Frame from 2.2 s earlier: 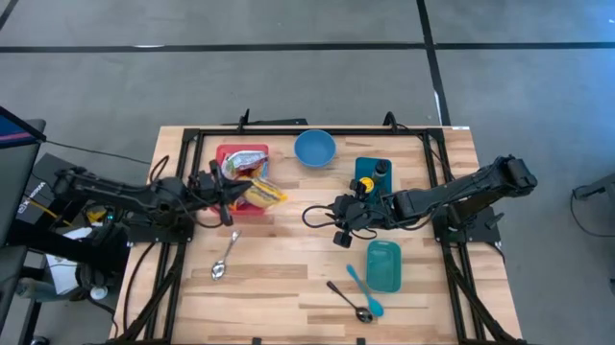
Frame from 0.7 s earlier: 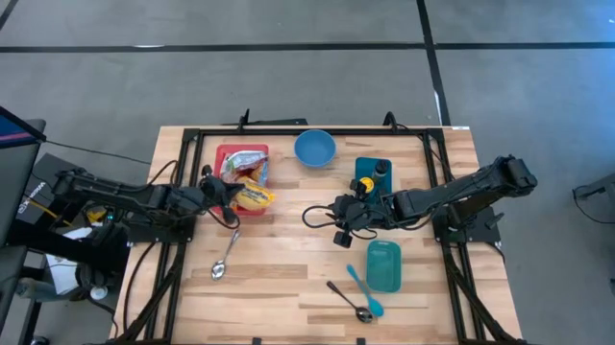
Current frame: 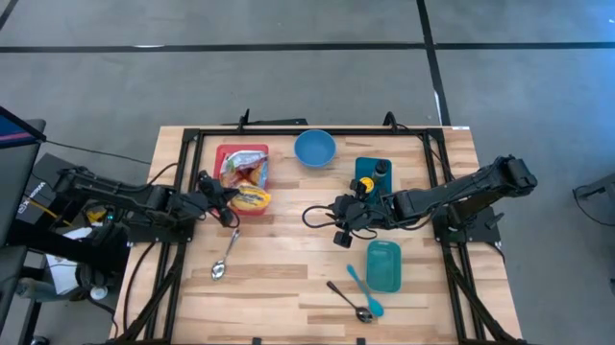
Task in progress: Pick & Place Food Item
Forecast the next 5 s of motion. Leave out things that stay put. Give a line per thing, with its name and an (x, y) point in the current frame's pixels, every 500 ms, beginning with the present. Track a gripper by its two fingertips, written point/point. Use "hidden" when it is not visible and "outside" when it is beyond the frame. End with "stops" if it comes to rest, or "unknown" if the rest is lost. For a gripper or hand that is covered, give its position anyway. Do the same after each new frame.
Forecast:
robot's left gripper: (240, 192)/(240, 192) (237, 192)/(237, 192) (233, 191)/(233, 191) (232, 190)/(232, 190) (233, 192)/(235, 195) (233, 187)/(239, 196) (231, 185)/(241, 197) (233, 185)/(243, 197) (243, 177)/(251, 192) (254, 197)/(253, 215) (259, 207)/(256, 225)

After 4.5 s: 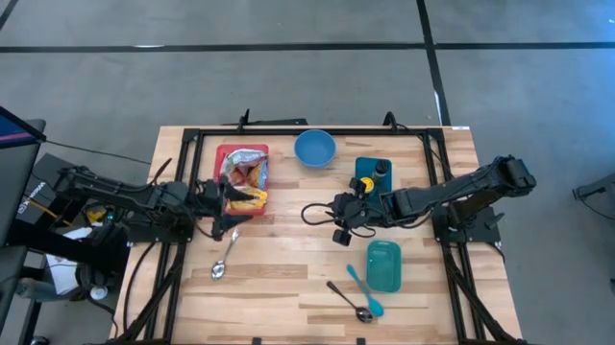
green rectangular tray: (383, 266) (383, 266) (383, 266) (383, 266) (383, 266) (383, 266) (384, 267) (394, 270) (398, 270) stops
robot's right gripper: (326, 212)/(328, 205) (327, 221)/(330, 216) (351, 249)/(355, 244) (355, 253)/(357, 248) (355, 251)/(355, 251) (351, 261)/(351, 261) (360, 262)/(360, 262) (373, 260)/(373, 260) (367, 264)/(367, 264) (373, 279)/(373, 279) (380, 281)/(380, 281)

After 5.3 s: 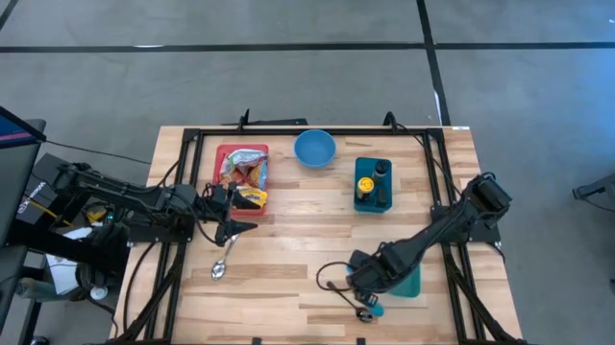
robot's right gripper: (370, 280)/(370, 280) (366, 286)/(366, 286) (365, 289)/(365, 289) (365, 298)/(365, 298) (364, 291)/(364, 291) (363, 292)/(367, 288) (361, 293)/(366, 288) (363, 293)/(368, 288) (362, 294)/(367, 289) (363, 296)/(368, 291) (358, 297)/(362, 293)

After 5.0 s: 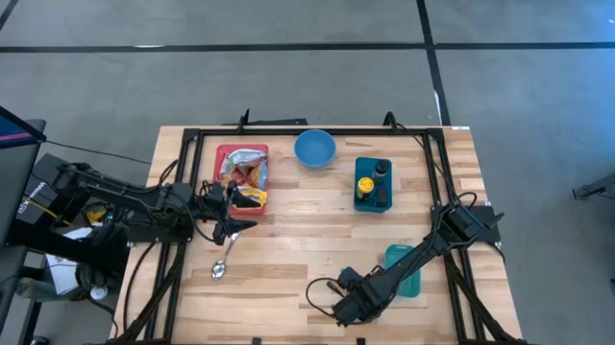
teal plastic spoon: hidden hidden hidden (360, 290) (354, 280) (368, 268) (389, 261) (398, 257) (401, 260) (401, 263) (400, 265)
robot's right gripper: (358, 297)/(361, 293) (359, 295)/(360, 294) (361, 292)/(361, 292) (359, 290)/(360, 289) (352, 279)/(353, 279) (364, 268)/(365, 267) (389, 260)/(390, 259) (395, 253)/(396, 253) (398, 261)/(399, 260) stops

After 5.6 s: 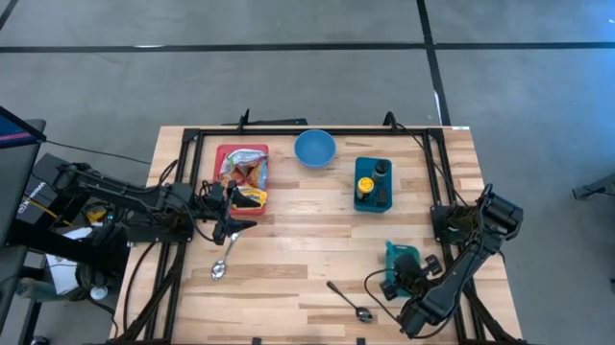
robot's right gripper: (398, 267)/(399, 266) (399, 270)/(400, 269) (398, 271)/(401, 269) (398, 271)/(401, 269) (396, 272)/(404, 267) (395, 276)/(403, 271) (377, 284)/(384, 279) (341, 288)/(346, 282) (338, 299)/(341, 294) (341, 300)/(342, 298) (344, 302)/(344, 301)

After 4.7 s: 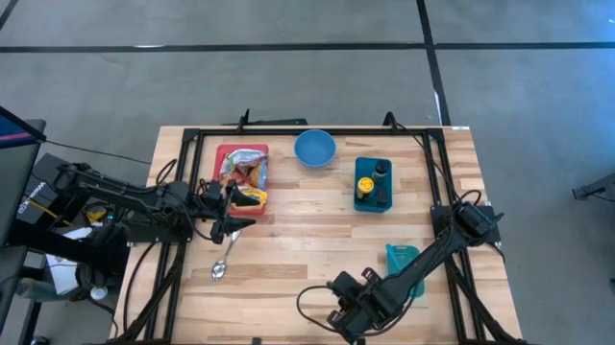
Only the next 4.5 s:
robot's right gripper: (342, 299)/(343, 298) (344, 303)/(344, 303) (334, 307)/(334, 307) (342, 303)/(342, 303) (349, 303)/(349, 303) (345, 307)/(345, 307) (347, 306)/(347, 306) (352, 304)/(355, 300) stops

